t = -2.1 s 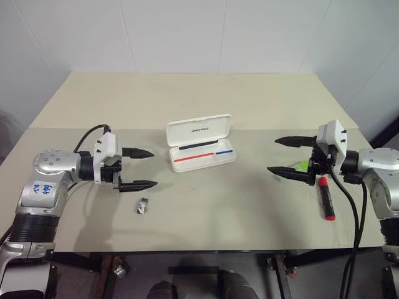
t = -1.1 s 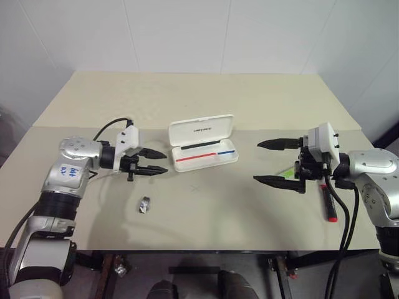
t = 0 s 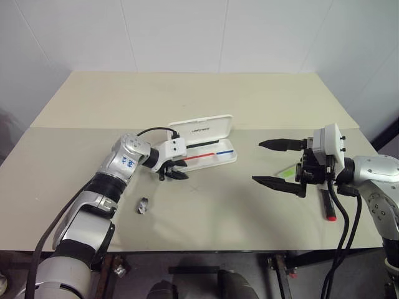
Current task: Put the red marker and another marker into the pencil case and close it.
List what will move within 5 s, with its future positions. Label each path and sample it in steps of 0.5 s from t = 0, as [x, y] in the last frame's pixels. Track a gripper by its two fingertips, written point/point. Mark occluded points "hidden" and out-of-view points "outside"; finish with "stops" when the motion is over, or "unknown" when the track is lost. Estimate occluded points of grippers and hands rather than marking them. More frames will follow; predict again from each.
white pencil case: [201, 143] [205, 146] [210, 151] [219, 169] [221, 172] [221, 172] [221, 172] [221, 172] [221, 172] [219, 172] [216, 172]
red and black marker: [327, 199] [327, 199] [327, 199] [327, 199] [327, 199] [327, 199] [327, 199] [327, 199] [328, 199] [332, 197] [328, 186]
left gripper: [187, 166]/[189, 178] [188, 169]/[189, 175] [190, 174]/[191, 179] [197, 191]/[198, 197] [203, 194]/[202, 208] [199, 179]/[196, 200] [193, 161]/[189, 190] [186, 152]/[179, 183] [182, 154]/[175, 184] [180, 154]/[174, 186] [175, 154]/[170, 185]
right gripper: [258, 145]/[252, 177] [263, 145]/[255, 176] [271, 147]/[262, 178] [283, 160]/[276, 191] [283, 157]/[274, 188] [294, 165]/[287, 186] [310, 174]/[305, 184] [323, 186]/[320, 189] [320, 193]/[316, 196] [326, 192]/[324, 196] [323, 180]/[321, 185]

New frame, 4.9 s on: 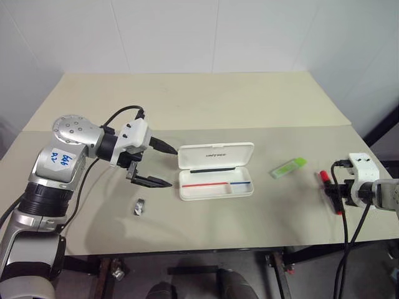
red and black marker: [332, 192] [315, 158] [275, 168] [245, 171] [214, 174] [212, 174] [215, 174] [213, 174] [213, 174] [213, 174] [208, 174]
left gripper: [178, 153]/[173, 185] [164, 155]/[161, 183] [164, 158]/[163, 187] [165, 161]/[166, 190] [166, 164]/[170, 192] [166, 164]/[170, 192] [169, 163]/[172, 192] [182, 157]/[182, 186] [192, 156]/[190, 185] [192, 158]/[190, 188] [192, 159]/[190, 189]
right gripper: [326, 186]/[324, 191] [313, 153]/[308, 160] [271, 164]/[269, 171] [239, 167]/[238, 174] [207, 171]/[208, 176] [203, 161]/[207, 186] [213, 170]/[216, 201] [271, 163]/[256, 176] [282, 166]/[276, 169] [284, 163]/[273, 166] [279, 163]/[266, 167]

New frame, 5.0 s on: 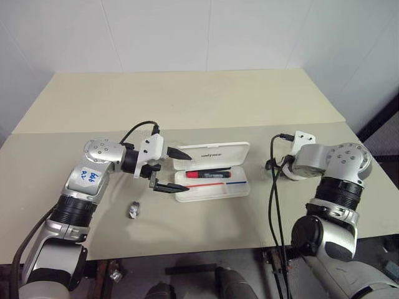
green highlighter: [284, 167] hidden [281, 157] [304, 125] [279, 92] [246, 129] [216, 166] [202, 182] [201, 187] [200, 190] [203, 194]
left gripper: [192, 159]/[190, 189] [189, 160]/[187, 190] [187, 158]/[185, 189] [184, 156]/[184, 186] [176, 142]/[178, 173] [165, 153]/[167, 184] [154, 168]/[156, 199] [151, 175]/[154, 206] [152, 174]/[155, 205] stops
right gripper: [279, 163]/[266, 167] [277, 162]/[268, 161] [280, 153]/[271, 152] [306, 136]/[298, 138] [285, 106]/[274, 114] [255, 133]/[248, 144] [225, 160]/[223, 174] [210, 173]/[211, 186] [209, 177]/[211, 191] [208, 181]/[211, 194] [203, 173]/[208, 196]

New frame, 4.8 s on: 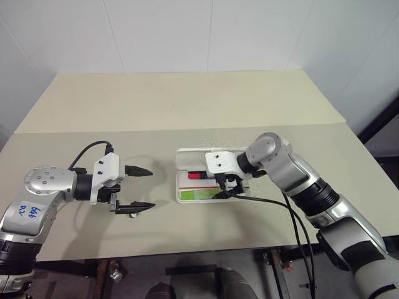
red and black marker: [211, 176] [213, 183] [213, 183] [213, 183] [214, 183] [214, 183] [214, 183] [214, 183] [216, 183] stops
small grey wrapped eraser: [135, 210] [135, 210] [135, 210] [136, 209] [137, 208] [137, 208] [137, 208] [137, 207] [138, 206] [139, 204] [145, 199]
left gripper: [153, 174]/[156, 204] [155, 172]/[157, 203] [152, 173]/[157, 202] [137, 182]/[150, 207] [118, 188]/[136, 209] [115, 189]/[134, 208] [122, 193]/[141, 211] [129, 195]/[146, 212] [132, 198]/[145, 209] [136, 200]/[144, 207] [143, 195]/[149, 202]
right gripper: [206, 176]/[211, 198] [198, 167]/[203, 194] [210, 176]/[218, 207] [229, 166]/[233, 200] [230, 166]/[231, 201] [219, 171]/[220, 207] [214, 171]/[214, 208] [213, 172]/[212, 209] [213, 172]/[212, 208] [213, 171]/[211, 208] [225, 172]/[224, 208]

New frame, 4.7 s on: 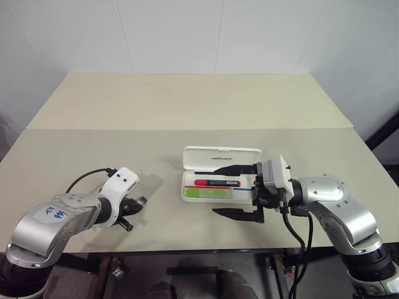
small grey wrapped eraser: [140, 204] [149, 195] [159, 187] [185, 183] [216, 184] [236, 186] [246, 192] [250, 192] [252, 191] [249, 195] [247, 196]
left gripper: [137, 201]/[143, 207] [147, 191]/[152, 199] [157, 182]/[161, 191] [184, 179]/[186, 188] [214, 180]/[216, 188] [234, 182]/[236, 191] [243, 187]/[246, 196] [247, 188]/[249, 197] [250, 186]/[252, 196] [252, 179]/[254, 206] [223, 168]/[224, 197]
right gripper: [213, 172]/[212, 209] [233, 172]/[231, 207] [253, 172]/[251, 204] [269, 173]/[264, 204] [272, 173]/[266, 203] [271, 172]/[263, 202] [270, 170]/[261, 199] [269, 169]/[260, 199] [267, 169]/[258, 199] stops

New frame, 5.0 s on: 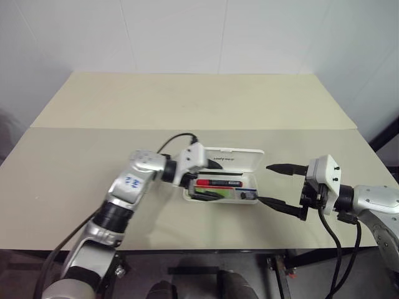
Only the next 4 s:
white pencil case: [223, 176] [224, 176] [225, 176] [225, 178] [224, 183] [223, 187] stops
left gripper: [223, 168]/[224, 197] [202, 161]/[203, 178] [181, 155]/[181, 159] [187, 155]/[187, 158] [195, 166]/[196, 169] [204, 185]/[204, 188] [212, 187]/[212, 189] [187, 164]/[188, 169] [163, 153]/[169, 176]
right gripper: [266, 167]/[256, 197] [270, 151]/[260, 181] [274, 135]/[264, 165] [275, 138]/[265, 168] [276, 141]/[265, 171] [275, 143]/[263, 173] [273, 145]/[261, 174] [268, 149]/[258, 176] [271, 147]/[261, 173]

